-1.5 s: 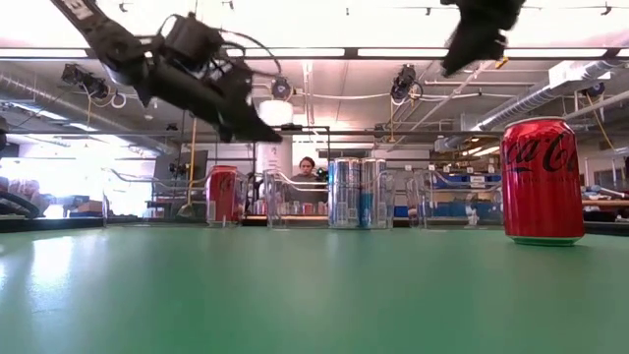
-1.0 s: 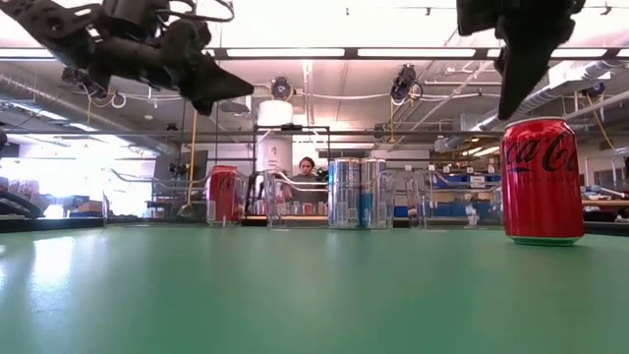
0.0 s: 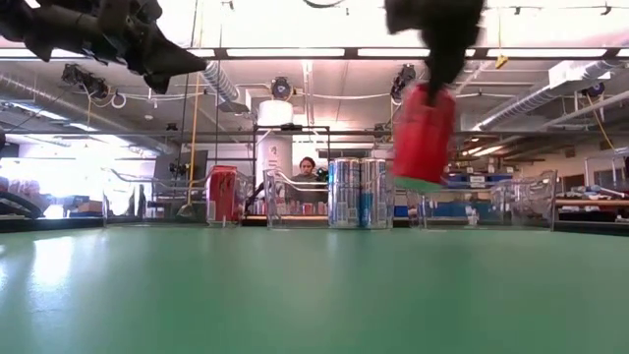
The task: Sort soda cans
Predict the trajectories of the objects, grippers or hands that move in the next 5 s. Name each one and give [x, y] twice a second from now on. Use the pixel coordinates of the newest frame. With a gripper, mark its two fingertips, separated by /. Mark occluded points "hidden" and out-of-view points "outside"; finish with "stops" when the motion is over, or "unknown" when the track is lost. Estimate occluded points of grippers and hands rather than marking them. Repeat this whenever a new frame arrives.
red Coca-Cola can: [424, 138] [331, 116] [238, 94] [270, 135] [274, 172] [270, 188] [258, 190] stops
robot's left gripper: [206, 66]/[206, 66] [190, 60]/[190, 60] [183, 65]/[183, 65] [182, 72]/[182, 72] [187, 81]/[187, 81] [194, 81]/[194, 81] [194, 82]/[194, 81] [215, 79]/[215, 78] [234, 90]/[233, 87] [260, 107]/[261, 92] [262, 154]/[268, 142]
robot's right gripper: [427, 104]/[428, 112] [287, 60]/[297, 67] [245, 72]/[259, 76] [274, 112]/[283, 116] [276, 149]/[285, 151] [266, 156]/[279, 157] [260, 146]/[274, 148] [298, 135]/[303, 134] [318, 89]/[319, 90] [321, 75]/[321, 75] [320, 72]/[320, 72]

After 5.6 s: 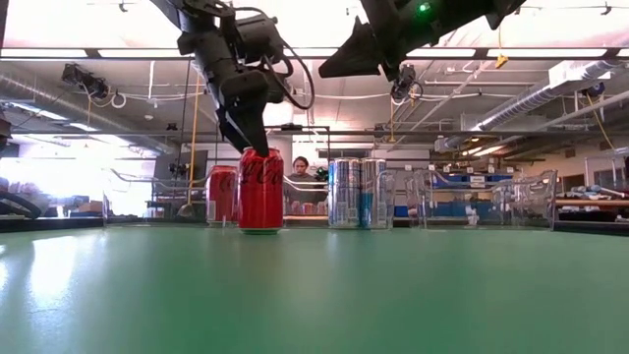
red Coca-Cola can: [260, 191] [261, 191] [251, 151] [236, 117] [206, 138] [193, 163] [192, 186] [193, 194] stops
robot's left gripper: [259, 170]/[265, 160] [260, 168]/[264, 160] [252, 127]/[257, 118] [232, 95]/[242, 89] [194, 102]/[208, 98] [186, 150]/[201, 146] [185, 163]/[201, 160] [187, 175]/[203, 172] [187, 175]/[207, 171] [188, 152]/[206, 150] [209, 87]/[212, 84]
robot's right gripper: [320, 73]/[320, 73] [320, 73]/[320, 73] [321, 74]/[321, 74] [320, 88]/[320, 88] [315, 90]/[315, 90] [315, 90]/[315, 90] [313, 86]/[313, 86] [313, 84]/[313, 84] [313, 84]/[313, 84] [313, 86]/[313, 86] [308, 78]/[308, 78]

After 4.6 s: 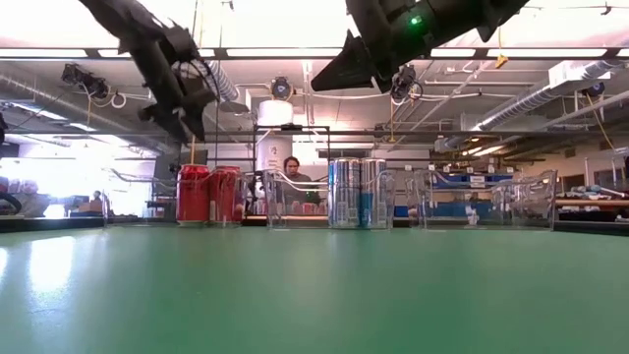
robot's left gripper: [189, 142]/[205, 140] [211, 69]/[211, 66] [209, 36]/[208, 35] [116, 33]/[115, 32] outside outside outside outside outside outside outside

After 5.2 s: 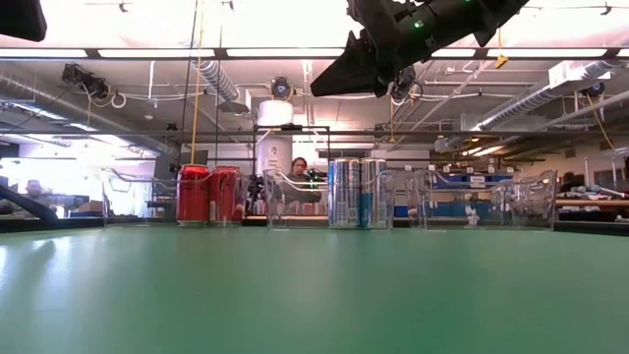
red soda can with black graphic: hidden hidden hidden [6, 149] [144, 95] [184, 124] [185, 139] [199, 144] [217, 150] [222, 170] [223, 185]
robot's left gripper: outside outside outside [27, 118]/outside [159, 81]/[156, 57] [191, 110]/[196, 101] [192, 124]/[200, 119] [202, 127]/[212, 122] [216, 132]/[229, 126] [222, 152]/[234, 149] [224, 169]/[235, 168]

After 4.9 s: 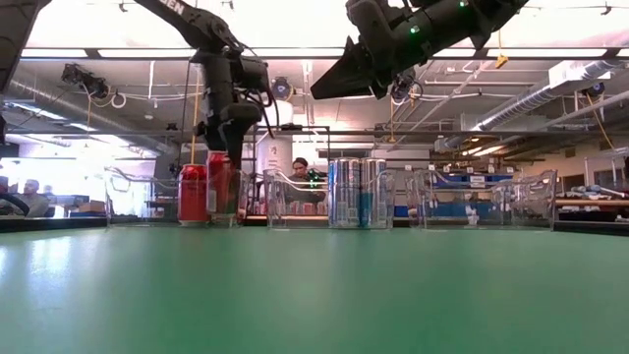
robot's left gripper: [224, 166]/[236, 164] [223, 176]/[235, 175] [225, 175]/[236, 175] [232, 167]/[242, 166] [236, 142]/[247, 140] [247, 110]/[248, 110] [210, 138]/[210, 138] [194, 175]/[194, 175] [216, 173]/[216, 173] [206, 172]/[206, 172] [225, 133]/[225, 133]

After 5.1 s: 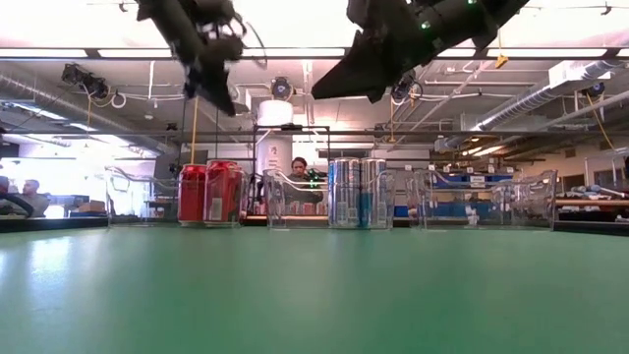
red Coca-Cola can: hidden hidden hidden hidden hidden hidden [593, 141] [462, 142] [336, 121] [284, 85] [255, 48]
robot's left gripper: [234, 116]/[234, 116] [251, 76]/[251, 75] [247, 52]/[247, 52] [243, 55]/[243, 55] [242, 56]/[242, 56] [242, 57]/[242, 57] [240, 62]/[240, 61] [241, 59]/[241, 59] [226, 24]/[226, 24] [206, 1]/[206, 1] outside
robot's right gripper: [314, 91]/[314, 92] [354, 85]/[354, 85] [457, 50]/[453, 59] outside/[608, 57] outside outside outside [426, 88]/[418, 113] [334, 98]/[340, 114] [282, 18]/[292, 41] [258, 8]/[269, 28]

